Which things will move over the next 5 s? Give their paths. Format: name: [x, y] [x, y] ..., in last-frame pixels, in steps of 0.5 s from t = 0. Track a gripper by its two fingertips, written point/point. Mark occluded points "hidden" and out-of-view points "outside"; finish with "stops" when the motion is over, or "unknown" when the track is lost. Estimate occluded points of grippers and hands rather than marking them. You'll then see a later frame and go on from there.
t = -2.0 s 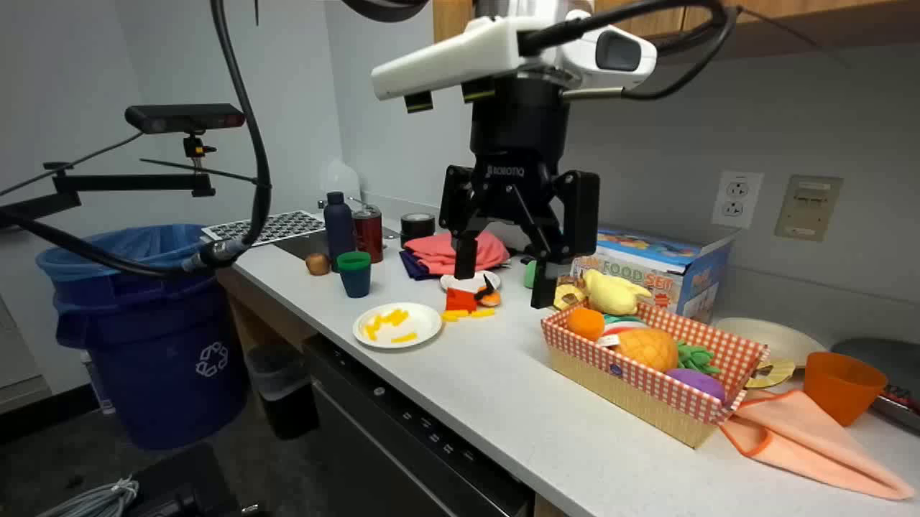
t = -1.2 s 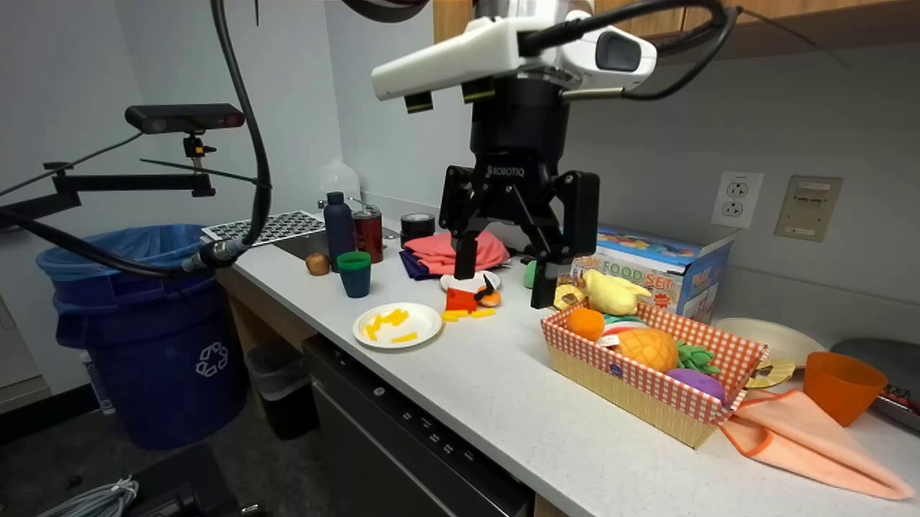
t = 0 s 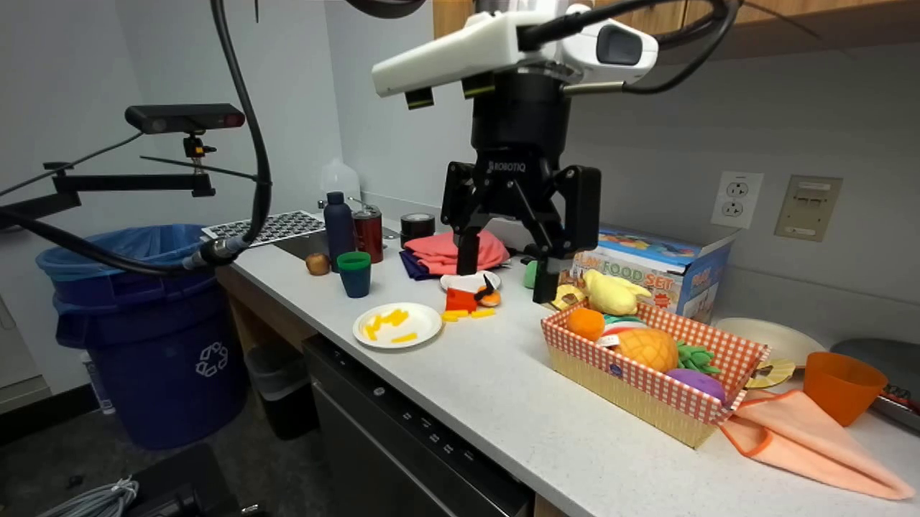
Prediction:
gripper: [542, 302]/[470, 278] [556, 222]/[486, 213] [560, 229]/[490, 219] [635, 89]/[553, 111] outside/[595, 13] outside/[601, 4] outside outside outside outside outside

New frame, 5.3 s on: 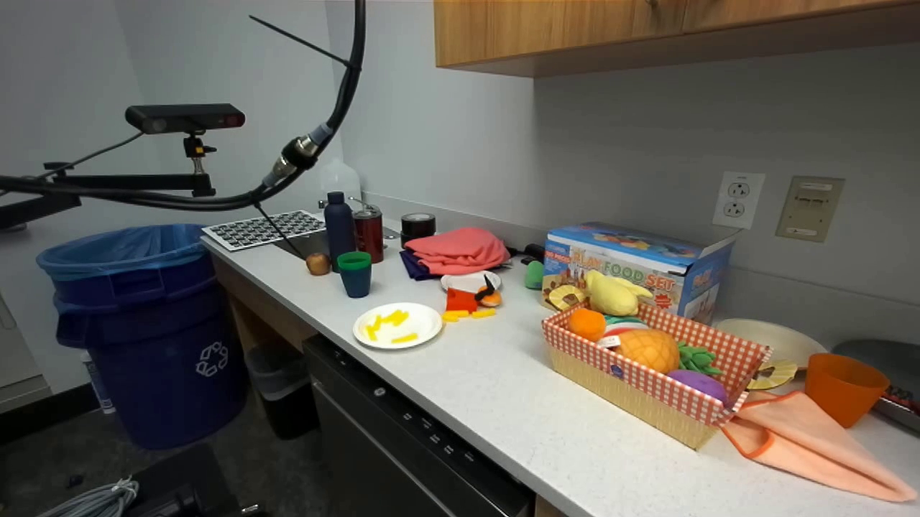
wooden cabinet door: [776, 10] [742, 7] [713, 4] [710, 4] [707, 4] hidden hidden hidden hidden hidden hidden

